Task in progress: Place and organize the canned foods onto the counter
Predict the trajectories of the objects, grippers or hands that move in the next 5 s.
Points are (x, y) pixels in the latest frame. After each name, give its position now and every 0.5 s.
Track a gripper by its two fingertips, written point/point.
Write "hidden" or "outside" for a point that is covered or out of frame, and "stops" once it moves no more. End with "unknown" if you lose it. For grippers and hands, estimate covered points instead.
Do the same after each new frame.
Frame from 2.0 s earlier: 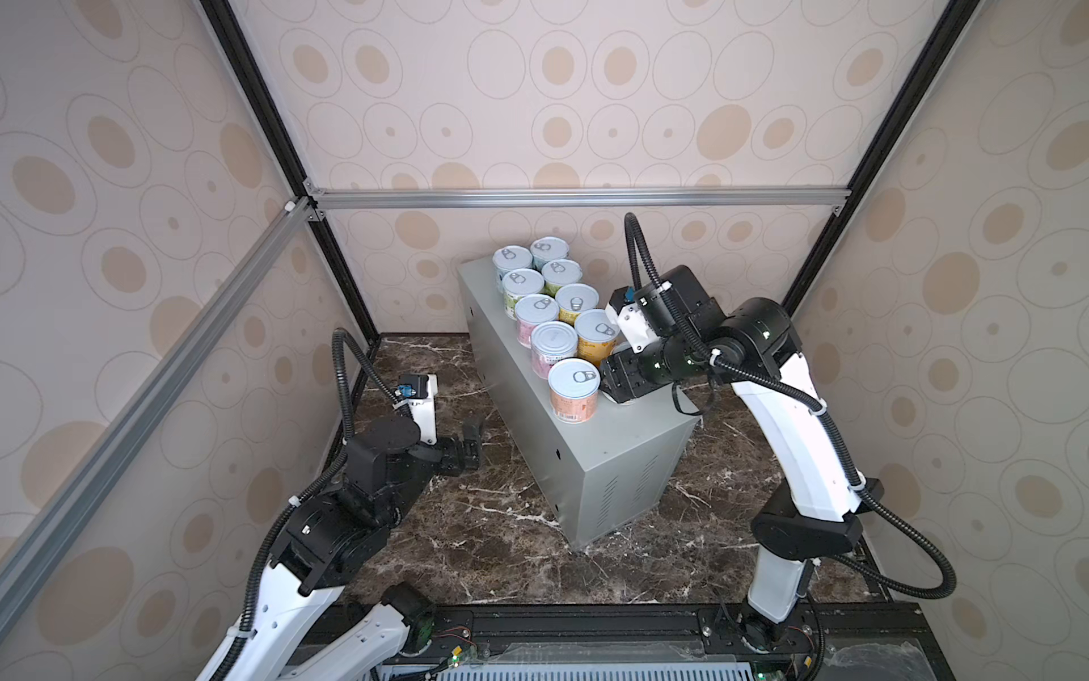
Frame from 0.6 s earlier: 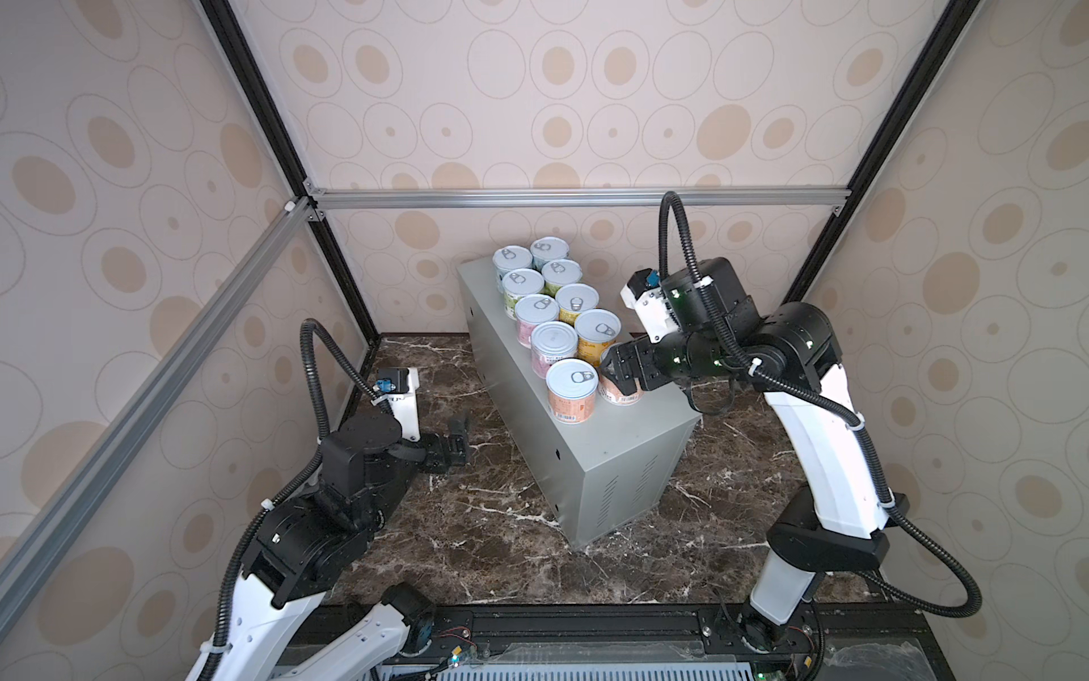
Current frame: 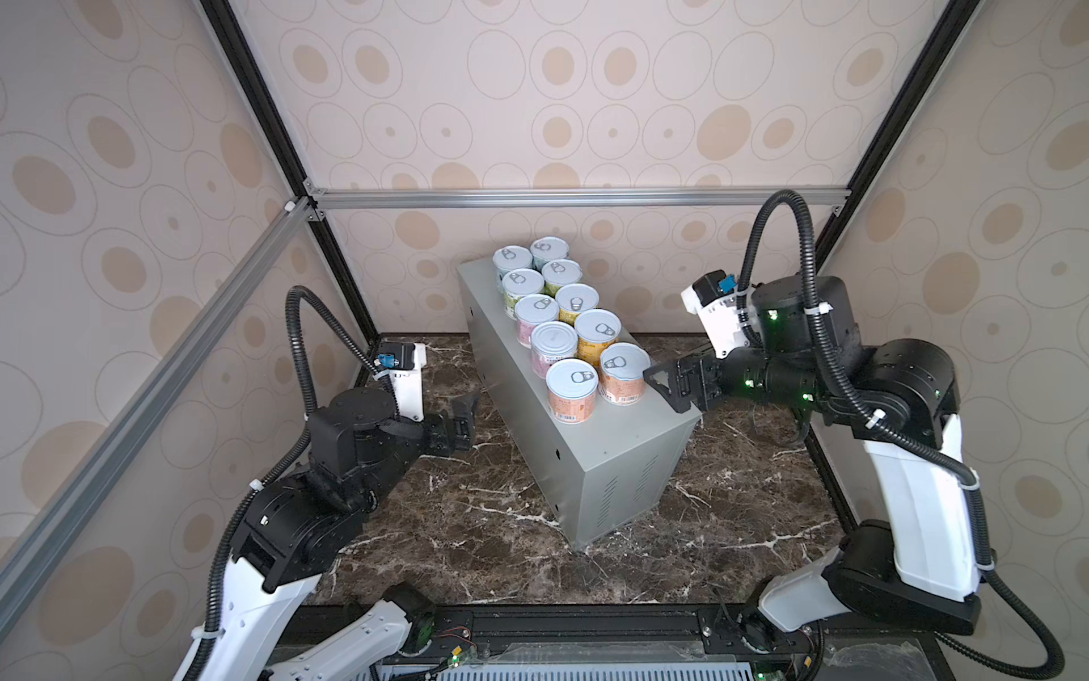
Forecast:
robot's left gripper: (424, 387)/(480, 394) (443, 393)/(495, 402) (456, 386)/(512, 398) (467, 308)/(537, 324) (499, 348)/(566, 371) (511, 383)/(566, 406) (528, 408)/(574, 433) (532, 407)/(578, 429) (522, 400)/(568, 417) (518, 393)/(562, 408) (518, 390)/(561, 404)
robot's right gripper: (647, 376)/(690, 357) (670, 415)/(711, 395) (670, 421)/(711, 402) (671, 425)/(712, 406) (679, 429)/(716, 411) (664, 417)/(696, 399) (646, 408)/(672, 393) (639, 401)/(665, 387) (628, 398)/(654, 385) (618, 396)/(642, 383) (614, 392)/(638, 379)

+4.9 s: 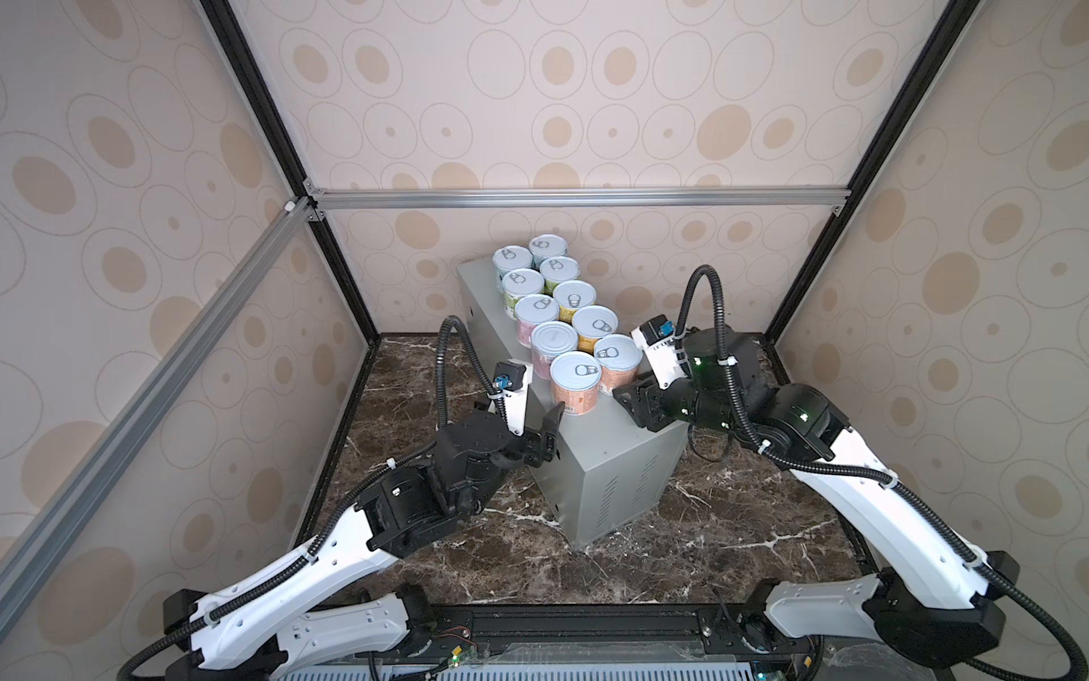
robot's left gripper: (518, 390)/(561, 404) (516, 389)/(560, 403) (492, 387)/(544, 400) (450, 394)/(509, 401) (455, 412)/(513, 419) (454, 416)/(511, 424) (448, 419)/(504, 426) (445, 420)/(502, 427) (436, 412)/(496, 417) (422, 418)/(479, 415) (402, 444)/(449, 431)
robot's right gripper: (614, 393)/(638, 380) (613, 391)/(640, 377) (626, 391)/(658, 374) (654, 400)/(682, 387) (628, 412)/(649, 405) (593, 418)/(610, 410) (580, 406)/(599, 399) (580, 402)/(600, 395) (627, 391)/(656, 381) (699, 395)/(733, 395) (723, 423)/(749, 437)

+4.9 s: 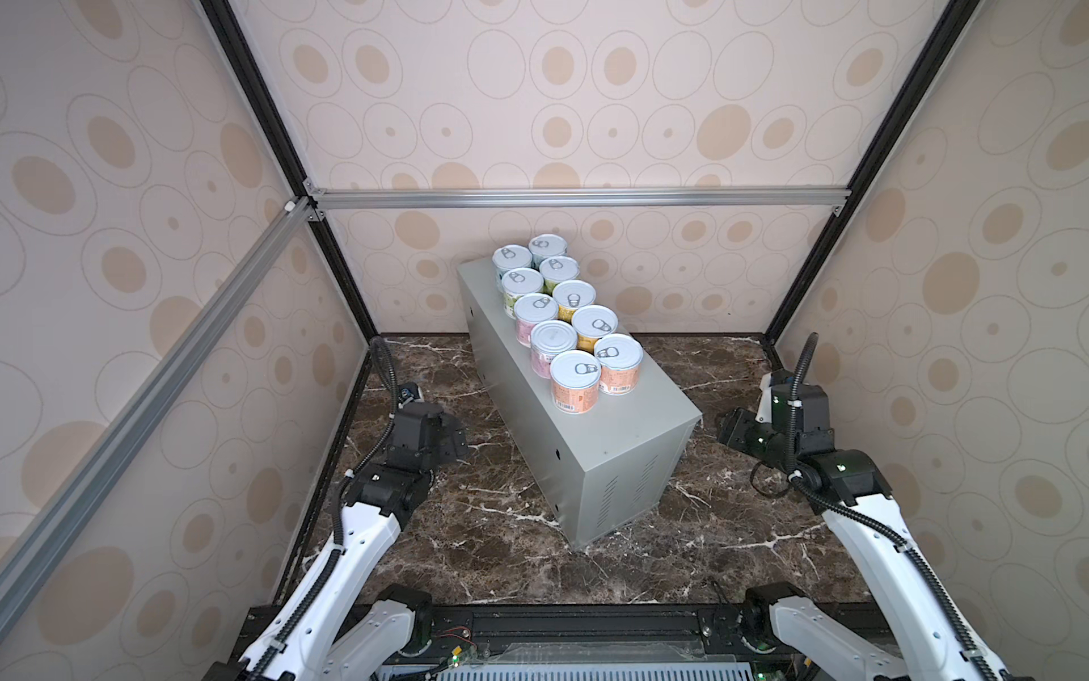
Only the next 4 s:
robot's left gripper: (404, 437)/(453, 425) (401, 431)/(443, 412) (392, 418)/(434, 404) (396, 426)/(439, 416) (396, 441)/(442, 431) (400, 434)/(446, 427) (403, 424)/(448, 420) stops
robot's right gripper: (718, 418)/(745, 428) (729, 436)/(759, 455) (731, 425)/(773, 445) (727, 429)/(769, 445) (693, 442)/(738, 444) (695, 436)/(740, 438) (696, 417)/(739, 419) stops

